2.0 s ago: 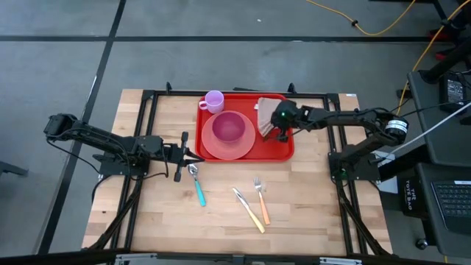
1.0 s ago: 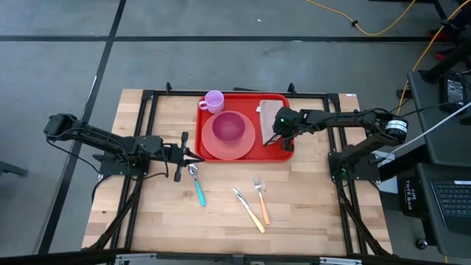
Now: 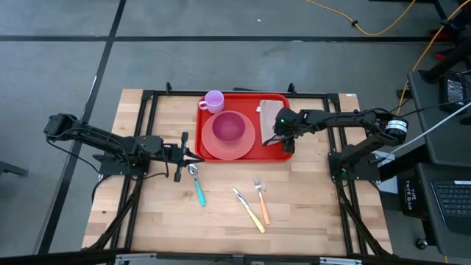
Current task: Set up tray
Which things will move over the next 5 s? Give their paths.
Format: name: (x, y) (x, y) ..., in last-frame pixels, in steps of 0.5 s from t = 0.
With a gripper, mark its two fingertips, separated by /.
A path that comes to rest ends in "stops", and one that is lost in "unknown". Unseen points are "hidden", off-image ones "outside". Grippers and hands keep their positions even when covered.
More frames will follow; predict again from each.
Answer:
robot's right gripper: (281, 141)/(282, 133) (278, 145)/(280, 134) (276, 142)/(278, 132) (276, 132)/(277, 129) (282, 136)/(282, 136) (281, 137)/(281, 137) (279, 134)/(279, 134) (279, 137)/(279, 137) (280, 126)/(280, 126) (273, 152)/(273, 152) (275, 183)/(275, 183)

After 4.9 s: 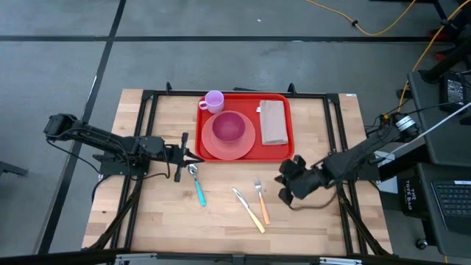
robot's right gripper: (275, 180)/(275, 180) (270, 192)/(270, 192) (266, 202)/(266, 202) (263, 198)/(264, 197) (260, 201)/(268, 196) (261, 203)/(268, 199) (258, 207)/(265, 203) (261, 206)/(268, 202) (265, 202)/(268, 201) (266, 202)/(267, 201) (268, 193)/(270, 191)

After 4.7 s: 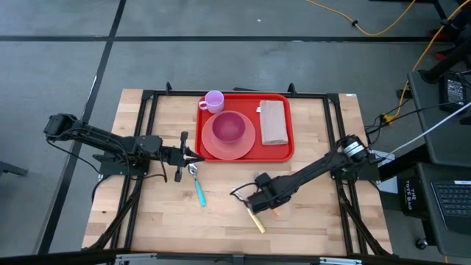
orange-handled fork: (267, 194) hidden hidden hidden hidden hidden (274, 121) stops
robot's left gripper: (205, 160)/(205, 160) (205, 158)/(205, 158) (205, 156)/(205, 157) (206, 153)/(206, 154) stops
robot's right gripper: (268, 198)/(270, 197) (267, 188)/(269, 186) (271, 168)/(273, 166) (267, 156)/(269, 154) (269, 134)/(271, 133) (273, 119)/(275, 119) (274, 121)/(277, 121) (273, 126)/(275, 126) stops

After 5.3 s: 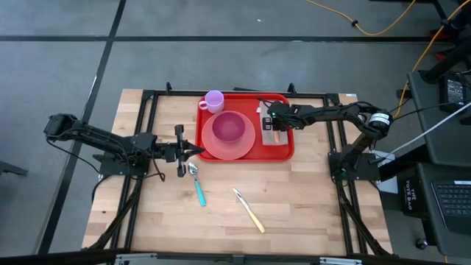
robot's right gripper: (273, 126)/(276, 126) (273, 127)/(275, 127) (273, 126)/(275, 126) (273, 126)/(275, 126) (271, 127)/(274, 127) (271, 127)/(275, 127) (270, 127)/(275, 127) (269, 122)/(275, 122) (270, 113)/(275, 110) (260, 130)/(261, 129) (257, 140)/(257, 139)

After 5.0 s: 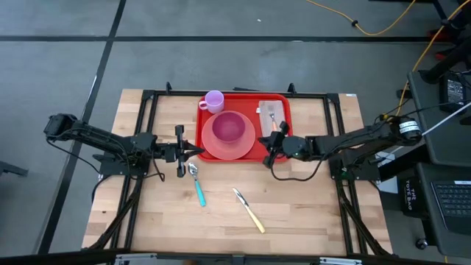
robot's left gripper: (205, 151)/(205, 151) (205, 151)/(205, 151) (205, 151)/(205, 151) (205, 151)/(205, 151) (205, 164)/(205, 164) (207, 169)/(207, 169) (208, 168)/(208, 168) (205, 162)/(202, 167) (202, 174)/(197, 179) (198, 177)/(193, 181) (197, 179)/(193, 183)
robot's right gripper: (257, 140)/(257, 139) (251, 138)/(251, 138) (248, 138)/(248, 138) (247, 139)/(247, 138) (247, 134)/(248, 133) stops

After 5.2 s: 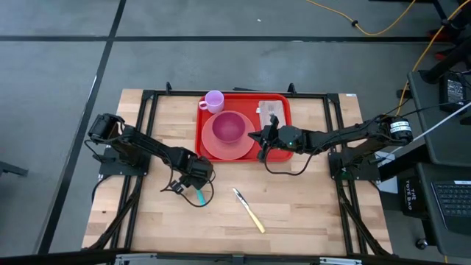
teal-handled spoon: (197, 185) (197, 185) (197, 185) (200, 181) (203, 177) (211, 169) (218, 159) (222, 152) hidden hidden hidden
robot's left gripper: (196, 180)/(192, 184) (197, 182)/(194, 185) (197, 184)/(195, 185) (197, 183)/(197, 184) (199, 175)/(199, 175) (206, 166)/(206, 167) (215, 154)/(215, 154) (216, 149)/(215, 149) stops
robot's right gripper: (248, 135)/(248, 134) (248, 135)/(248, 134) (248, 135)/(248, 134) (248, 135)/(248, 135) (248, 135)/(248, 135) (241, 144)/(241, 143) (245, 154)/(245, 153) (237, 157)/(237, 155) (226, 161)/(227, 154) (220, 162)/(221, 155) (222, 157)/(223, 151)

